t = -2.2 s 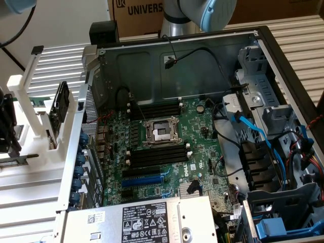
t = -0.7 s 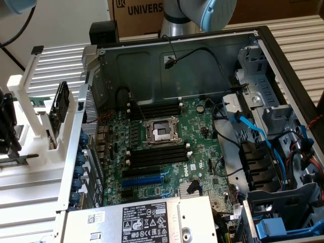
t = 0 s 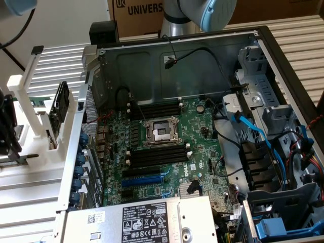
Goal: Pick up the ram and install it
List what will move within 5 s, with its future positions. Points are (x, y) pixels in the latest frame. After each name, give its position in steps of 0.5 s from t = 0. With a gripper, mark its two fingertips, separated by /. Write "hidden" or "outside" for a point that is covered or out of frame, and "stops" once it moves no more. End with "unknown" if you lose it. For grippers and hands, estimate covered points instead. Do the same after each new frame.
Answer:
green RAM stick: (5, 162) (5, 162) (5, 162) (5, 162) (5, 162) (5, 162) (5, 163) (5, 163) (5, 163) (7, 159) (8, 154)
black robot gripper: (15, 158)/(19, 151) (16, 160)/(20, 153) (17, 162)/(21, 154) (19, 163)/(22, 156) (19, 164)/(22, 156) (19, 164)/(22, 156) (19, 163)/(22, 157) (20, 161)/(21, 159) (20, 161)/(21, 159) (17, 158)/(18, 155) (14, 153)/(15, 150)

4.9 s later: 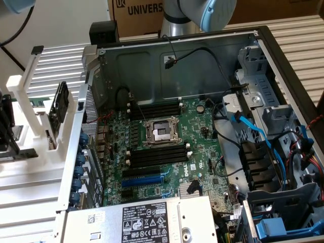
green RAM stick: (8, 156) (6, 147) (4, 138) (3, 130) (2, 122) (2, 114) (2, 104) (2, 93) (3, 85) (9, 76) (16, 69)
black robot gripper: (15, 154)/(16, 152) (10, 146)/(11, 143) (4, 137)/(5, 135) (1, 132)/(2, 130) outside outside outside outside (3, 81)/(4, 78) (11, 74)/(12, 72) (22, 67)/(23, 64)

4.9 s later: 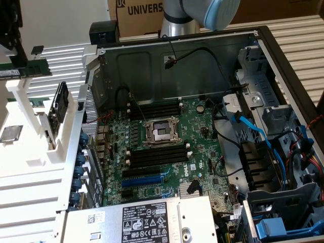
green RAM stick: (14, 70) (23, 67) (33, 64) (45, 61) (58, 58) (71, 57) (83, 55) (95, 54) (107, 53) (118, 54) (127, 57)
black robot gripper: (20, 67)/(21, 65) (30, 64)/(31, 62) (39, 61)/(40, 59) (52, 58)/(52, 56) (65, 55)/(66, 53) (79, 53)/(79, 51) (91, 52)/(92, 49) (103, 51)/(104, 48) (116, 50)/(116, 47) (127, 51)/(127, 48) (136, 55)/(137, 52)

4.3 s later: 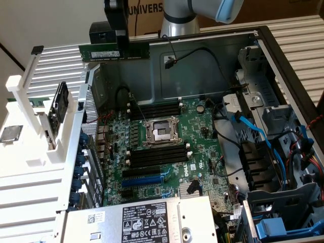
green RAM stick: (114, 52) (124, 56) (133, 59) (142, 63) (151, 70) (154, 79) (155, 83) (155, 83) (155, 83) (155, 84) (155, 91)
black robot gripper: (123, 49)/(124, 47) (132, 53)/(133, 50) (142, 57)/(142, 54) (151, 61)/(151, 58) (160, 68)/(160, 65) (163, 77)/(163, 74) (164, 80)/(164, 78) (164, 80)/(164, 78) (164, 81)/(164, 78) (164, 82)/(164, 80) (164, 90)/(164, 87)

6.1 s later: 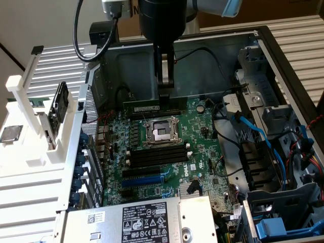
green RAM stick: (155, 107) (156, 110) (156, 114) (156, 117) (156, 120) (157, 125) (157, 129) (157, 133) (157, 135) (157, 137) (158, 139)
black robot gripper: (165, 105)/(165, 103) (165, 109)/(165, 106) (165, 112)/(165, 109) (165, 115)/(165, 113) (166, 118)/(166, 116) (166, 124)/(166, 121) (166, 128)/(166, 125) (167, 131)/(167, 129) (167, 134)/(167, 131) (168, 136)/(168, 133) (168, 138)/(168, 135)

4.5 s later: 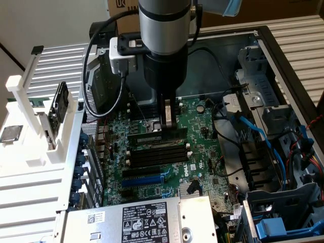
green RAM stick: (157, 137) (158, 139) (158, 141) (158, 143) (158, 144) (158, 145) (159, 147) stops
black robot gripper: (168, 136)/(168, 133) (168, 138)/(168, 135) (168, 140)/(168, 137) (169, 141)/(169, 139) (169, 142)/(169, 140) (169, 144)/(169, 141) (169, 145)/(169, 142) (169, 146)/(169, 143) stops

